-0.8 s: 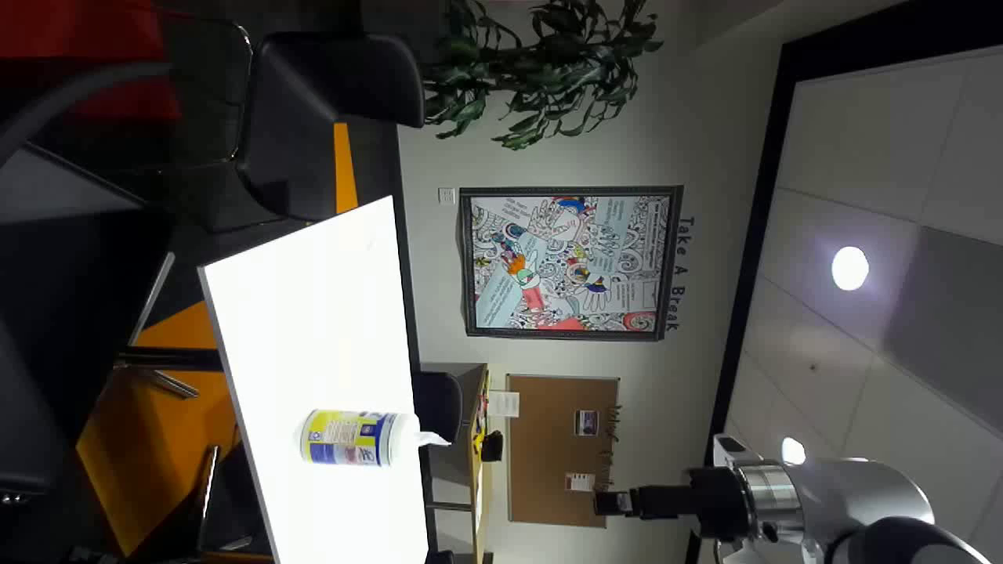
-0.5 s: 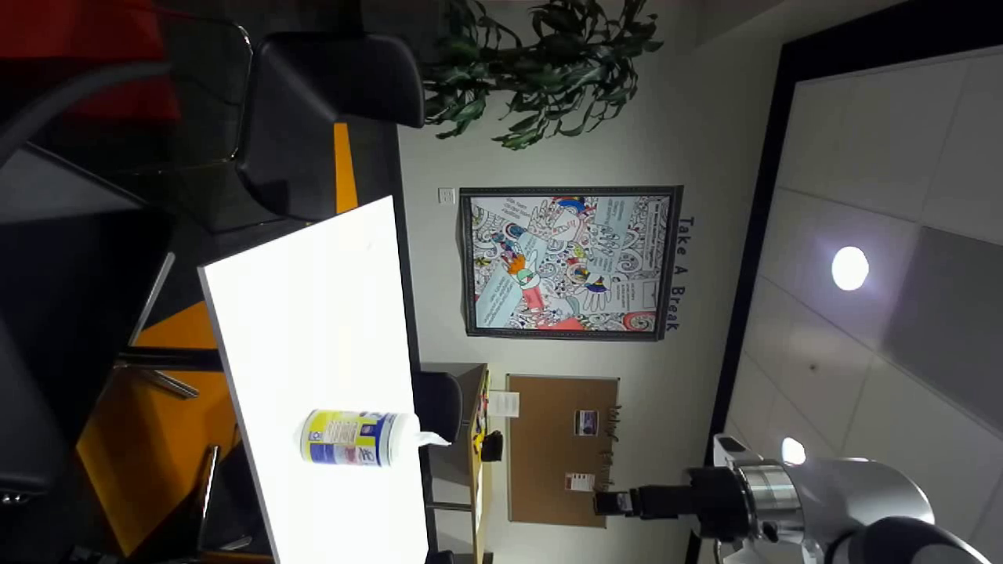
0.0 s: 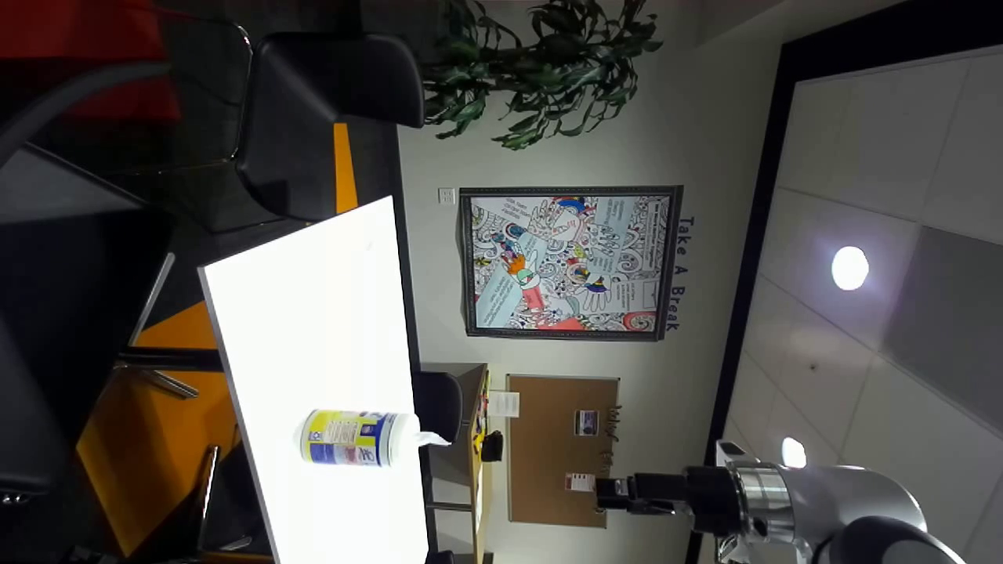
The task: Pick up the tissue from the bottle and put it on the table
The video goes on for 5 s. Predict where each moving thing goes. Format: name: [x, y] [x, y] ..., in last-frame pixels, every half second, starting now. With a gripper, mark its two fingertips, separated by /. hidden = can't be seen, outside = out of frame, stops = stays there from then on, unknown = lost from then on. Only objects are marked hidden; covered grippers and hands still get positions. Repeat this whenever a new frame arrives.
gripper: [599, 496]/[598, 486] [582, 502]/[582, 481] [545, 500]/[546, 478] [520, 495]/[519, 472] [513, 486]/[511, 463] [479, 468]/[475, 445] [458, 464]/[453, 442] [443, 460]/[437, 438] [435, 447]/[431, 434] [430, 440]/[430, 439] [443, 435]/[442, 435]

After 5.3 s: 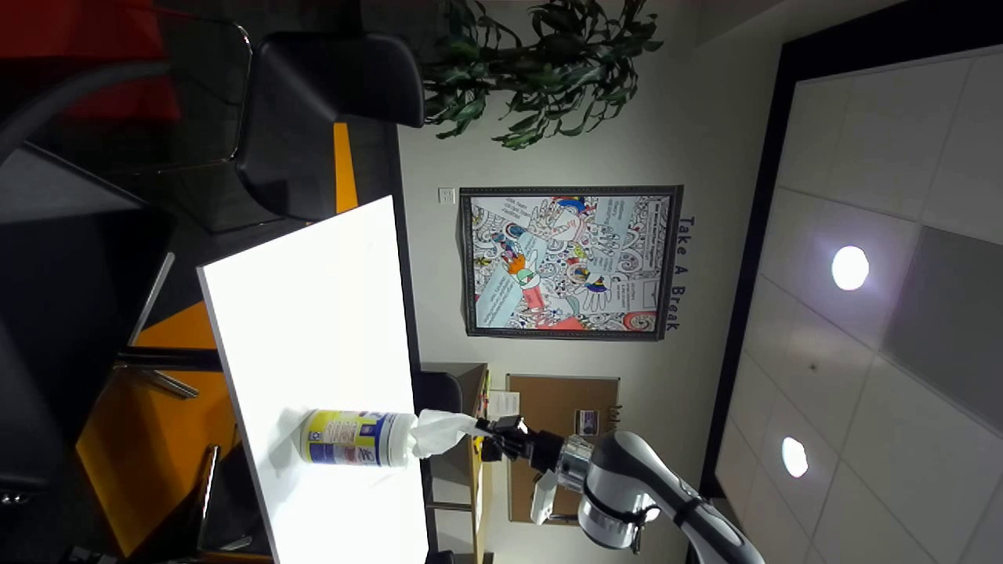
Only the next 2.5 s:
white tissue: [442, 432] [493, 421] [504, 451] [477, 485] [433, 490] [345, 490]
gripper: [479, 423]/[479, 423] [540, 426]/[540, 426] [546, 460]/[546, 460] [510, 496]/[510, 495] [496, 500]/[497, 491] [494, 509]/[498, 480]

